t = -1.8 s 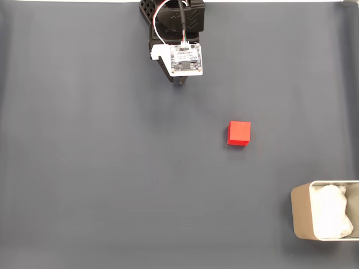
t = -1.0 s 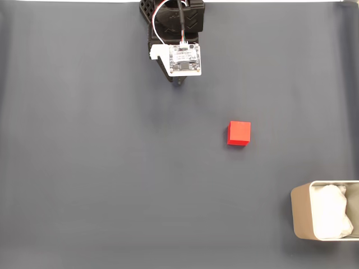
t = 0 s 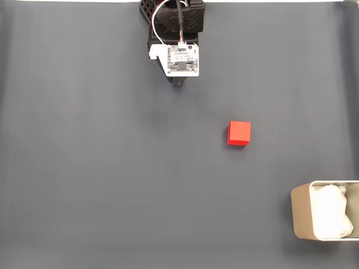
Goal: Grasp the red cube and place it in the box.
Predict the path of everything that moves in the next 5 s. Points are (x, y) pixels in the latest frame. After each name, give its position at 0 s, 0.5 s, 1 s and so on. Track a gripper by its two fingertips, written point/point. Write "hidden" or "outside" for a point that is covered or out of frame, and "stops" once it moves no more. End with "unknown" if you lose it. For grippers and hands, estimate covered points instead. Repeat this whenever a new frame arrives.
black robot gripper: (171, 82)/(179, 85) (174, 91)/(183, 94) (176, 101)/(186, 103) (194, 98)/(205, 99) (219, 94)/(231, 93) (229, 98)/(243, 94) (233, 106)/(254, 98) (229, 115)/(259, 104) (222, 122)/(253, 111) (220, 128)/(252, 117) (222, 135)/(254, 123)

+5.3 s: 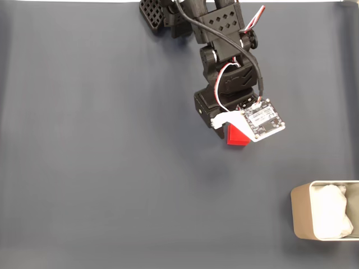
red cube: (239, 133) (240, 134) (242, 134) (245, 135) (249, 135) (253, 134) (253, 133) (250, 134) (252, 134) (260, 134) (275, 138)
black robot gripper: (223, 138)/(255, 126) (227, 139)/(259, 127) (230, 140)/(261, 127) (233, 142)/(262, 129) (240, 144)/(262, 130) (244, 142)/(264, 128) (243, 143)/(263, 129) (239, 143)/(259, 129) (242, 143)/(263, 129) (248, 144)/(271, 128) (263, 149)/(287, 131)

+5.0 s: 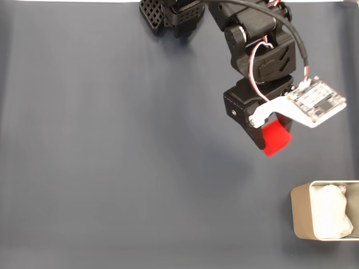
red cube: (275, 138) (302, 156) (323, 176) (341, 191) (354, 199) (353, 201) (354, 200) (341, 206) (321, 216) stops
black robot gripper: (263, 149)/(287, 131) (288, 168)/(314, 147) (309, 188)/(335, 166) (328, 204)/(352, 181) (341, 212)/(358, 189) (341, 213)/(358, 190) (342, 212)/(358, 190) (344, 212)/(358, 187) (346, 213)/(358, 184) (346, 213)/(358, 184) (332, 214)/(344, 192)

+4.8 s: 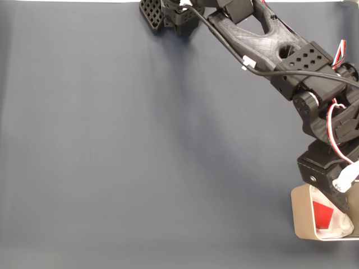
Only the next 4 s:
black robot gripper: (346, 213)/(358, 184) (312, 215)/(322, 204) (249, 196)/(258, 194) (200, 159)/(209, 159) (174, 120)/(182, 121) (172, 101)/(178, 103) (170, 81)/(176, 83) stops

